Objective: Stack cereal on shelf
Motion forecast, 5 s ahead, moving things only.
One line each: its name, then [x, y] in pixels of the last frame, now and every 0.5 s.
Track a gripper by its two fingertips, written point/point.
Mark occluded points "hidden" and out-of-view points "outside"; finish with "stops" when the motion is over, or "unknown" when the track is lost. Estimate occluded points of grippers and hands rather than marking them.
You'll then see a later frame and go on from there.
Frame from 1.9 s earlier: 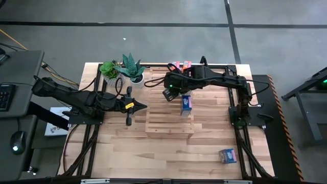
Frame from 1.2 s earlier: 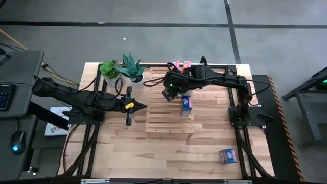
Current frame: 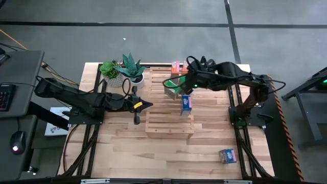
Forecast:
robot's left gripper: [153, 104]/[153, 104] [159, 98]/[159, 98] [166, 95]/[166, 95] [166, 88]/[166, 88] [166, 87]/[166, 87] [167, 89]/[167, 89] [167, 89]/[167, 89] [166, 89]/[166, 89] [166, 92]/[166, 92] [168, 93]/[168, 93] [169, 90]/[169, 90]
robot's right gripper: [188, 75]/[191, 72] [204, 84]/[205, 84] [198, 90]/[198, 90] [198, 90]/[198, 90] [190, 92]/[190, 92] [189, 93]/[189, 93] [188, 95]/[188, 95] [193, 91]/[193, 91] stops

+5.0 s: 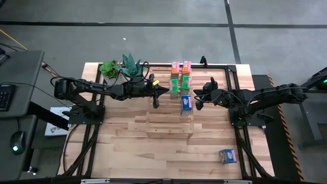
robot's left gripper: [169, 90]/[169, 90] [169, 87]/[169, 87] [171, 87]/[171, 87] [168, 87]/[168, 87] [169, 97]/[169, 97] [170, 101]/[170, 101] [171, 98]/[171, 98] [172, 97]/[172, 97] [165, 97]/[165, 97] [150, 96]/[150, 96] [150, 96]/[150, 96]
robot's right gripper: [193, 91]/[193, 91] [193, 91]/[193, 91] [193, 91]/[193, 91] [193, 92]/[193, 92] [193, 92]/[193, 92] [193, 92]/[193, 92] [193, 91]/[193, 91] [193, 91]/[193, 91] [194, 94]/[194, 94] [199, 114]/[199, 114] [211, 125]/[217, 123]

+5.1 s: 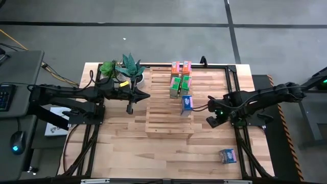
blue cereal box: [227, 156] [227, 156] [227, 156] [228, 152] [228, 147] [227, 146] [180, 145] [171, 109] stops
robot's right gripper: [212, 127]/[218, 125] [225, 136]/[234, 132] [231, 150]/[241, 147] [225, 155]/[235, 153] [224, 156]/[234, 154] [226, 159]/[231, 157] [185, 147]/[186, 141] [173, 111]/[177, 106] stops

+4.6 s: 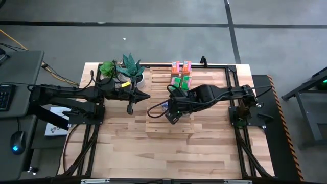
robot's right gripper: [173, 110]/[177, 106] [173, 111]/[177, 107] [172, 112]/[176, 108] [171, 112]/[177, 106] [170, 113]/[177, 106] [173, 118]/[179, 110] [173, 121]/[179, 113] [173, 126]/[179, 118] [187, 136]/[191, 125] [208, 117]/[214, 108] [205, 105]/[211, 99]

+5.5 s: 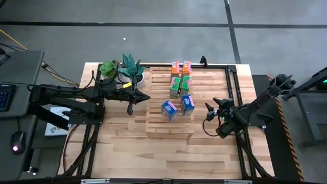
robot's left gripper: [151, 98]/[151, 98] [151, 98]/[151, 98] [151, 98]/[151, 98] [151, 97]/[151, 97] [151, 97]/[151, 98] [150, 101]/[150, 101] [149, 109]/[149, 109] [153, 120]/[153, 120] [164, 114]/[164, 114] [166, 114]/[166, 114] [167, 110]/[167, 110]
robot's right gripper: [205, 103]/[212, 99] [211, 103]/[219, 98] [210, 103]/[217, 97] [209, 110]/[211, 102] [212, 113]/[210, 103] [212, 114]/[208, 104] [199, 112]/[198, 101] [195, 107]/[197, 96] [195, 106]/[197, 96] stops

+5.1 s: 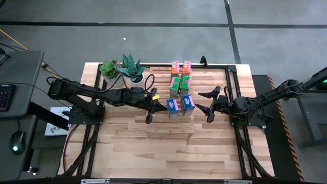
robot's left gripper: [167, 110]/[167, 110] [168, 109]/[168, 109] [168, 106]/[168, 106] [166, 110]/[166, 110] [153, 102]/[153, 102] [134, 103]/[134, 103] [131, 105]/[131, 105] stops
robot's right gripper: [195, 104]/[198, 94] [195, 104]/[198, 94] [195, 103]/[198, 94] [194, 111]/[195, 102] [196, 108]/[197, 105] [198, 104]/[198, 104] [198, 104]/[198, 104] [205, 107]/[205, 107] [205, 104]/[205, 104] [203, 105]/[203, 105] [202, 106]/[202, 106]

